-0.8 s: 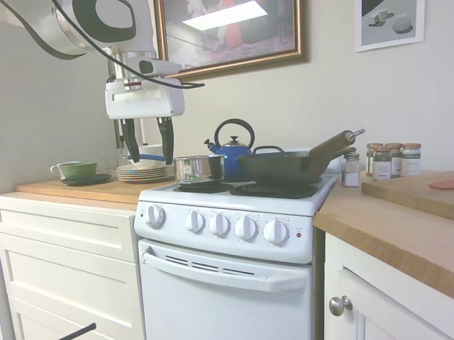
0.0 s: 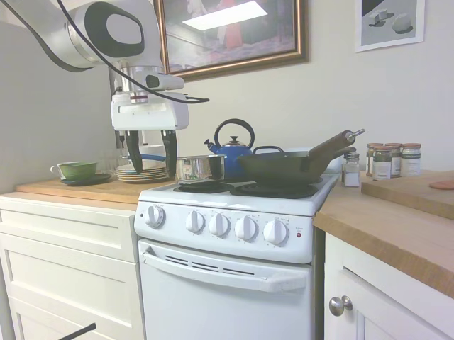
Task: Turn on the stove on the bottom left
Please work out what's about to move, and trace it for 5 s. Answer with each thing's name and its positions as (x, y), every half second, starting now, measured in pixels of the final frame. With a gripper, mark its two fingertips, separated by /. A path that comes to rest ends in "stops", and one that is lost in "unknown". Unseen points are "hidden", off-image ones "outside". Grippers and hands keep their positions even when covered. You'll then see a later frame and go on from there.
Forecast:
gripper: (170, 173)/(143, 170) (188, 186)/(162, 183) (196, 196)/(171, 193) (194, 196)/(178, 194) (191, 198)/(183, 197) (191, 200)/(191, 200) (194, 206)/(194, 206) (193, 209)/(193, 209) (190, 210)/(190, 210) (186, 213)/(186, 213) (182, 220)/(182, 220)

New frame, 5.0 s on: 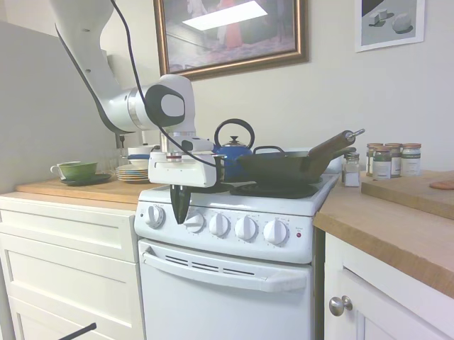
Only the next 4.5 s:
gripper: (182, 220)/(182, 220) (185, 223)/(185, 223) (186, 227)/(186, 227) (187, 228)/(187, 228) (183, 227)/(183, 227) (172, 213)/(172, 213) (161, 206)/(161, 206) (153, 203)/(153, 203) (155, 202)/(151, 201) (164, 203)/(148, 199)

